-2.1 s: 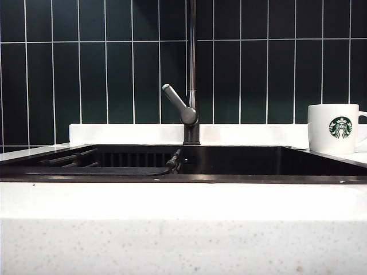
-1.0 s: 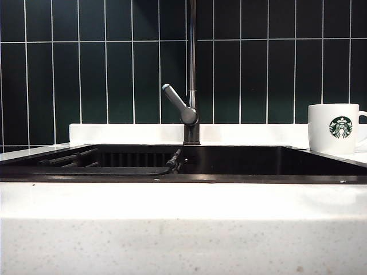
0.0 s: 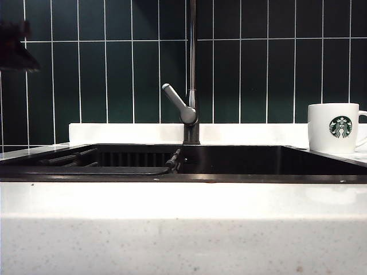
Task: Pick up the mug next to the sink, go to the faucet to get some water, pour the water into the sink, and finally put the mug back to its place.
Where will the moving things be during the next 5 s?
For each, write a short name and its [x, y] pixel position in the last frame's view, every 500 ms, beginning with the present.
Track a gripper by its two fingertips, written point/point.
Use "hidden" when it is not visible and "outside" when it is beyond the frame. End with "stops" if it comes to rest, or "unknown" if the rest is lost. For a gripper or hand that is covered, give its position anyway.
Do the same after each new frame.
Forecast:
white Starbucks mug: [335, 128] [335, 128] [335, 128] [335, 128] [336, 128] [337, 128] [333, 118] [322, 70] [275, 36] [250, 24] [205, 31]
robot's left gripper: [33, 65]/[38, 65] [60, 73]/[67, 72] [84, 89]/[89, 89] [87, 88]/[92, 87] [88, 88]/[94, 87] [89, 92]/[95, 91] [90, 92]/[95, 91] [91, 93]/[96, 92] [91, 93]/[96, 92] [126, 88]/[130, 87] [156, 91]/[161, 89]
robot's right gripper: outside outside outside [365, 124]/outside [366, 129]/outside outside [366, 115]/outside [357, 65]/[360, 65] [300, 35]/[302, 35] [275, 27]/[277, 27] [225, 44]/[227, 45]

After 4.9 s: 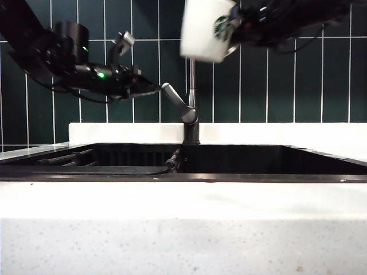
white Starbucks mug: [207, 30] [193, 33] [192, 18] [192, 26] [193, 36] [193, 39] [193, 41] [198, 46] [220, 67] [244, 88] [269, 100]
robot's left gripper: [156, 89]/[160, 88] [170, 86]/[174, 84] [171, 86]/[175, 84] [177, 88]/[179, 86] [177, 92]/[180, 90] [175, 94]/[179, 93] [174, 94]/[178, 94] [170, 94]/[175, 94] [158, 58]/[164, 55] [142, 41]/[148, 38] [132, 52]/[138, 49]
robot's right gripper: [231, 40]/[232, 41] [217, 46]/[219, 47] [214, 31]/[216, 32] [214, 40]/[216, 40] [215, 49]/[216, 50] [215, 51]/[216, 51] [215, 52]/[217, 53] [215, 52]/[217, 53] [236, 65]/[238, 65] [257, 74]/[258, 73] [266, 78]/[266, 76]

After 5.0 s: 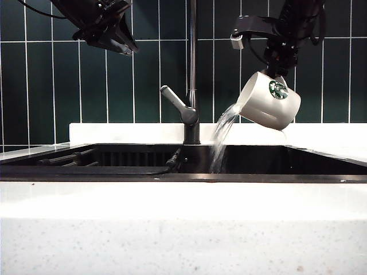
white Starbucks mug: [269, 100] [271, 94] [266, 90] [265, 81] [266, 87] [279, 79] [301, 88] [323, 104] [338, 113] [336, 122] [337, 124]
robot's left gripper: [132, 52]/[138, 49] [131, 57]/[135, 55] [116, 49]/[116, 49] [93, 46]/[93, 46] [79, 27]/[79, 27] [29, 20]/[29, 20] outside outside outside outside outside
robot's right gripper: [266, 78]/[266, 76] [259, 72]/[259, 70] [249, 65]/[248, 63] [249, 56]/[248, 54] [248, 66]/[248, 64] [293, 67]/[295, 66] [328, 76]/[330, 75] [354, 100]/[356, 99] outside outside outside

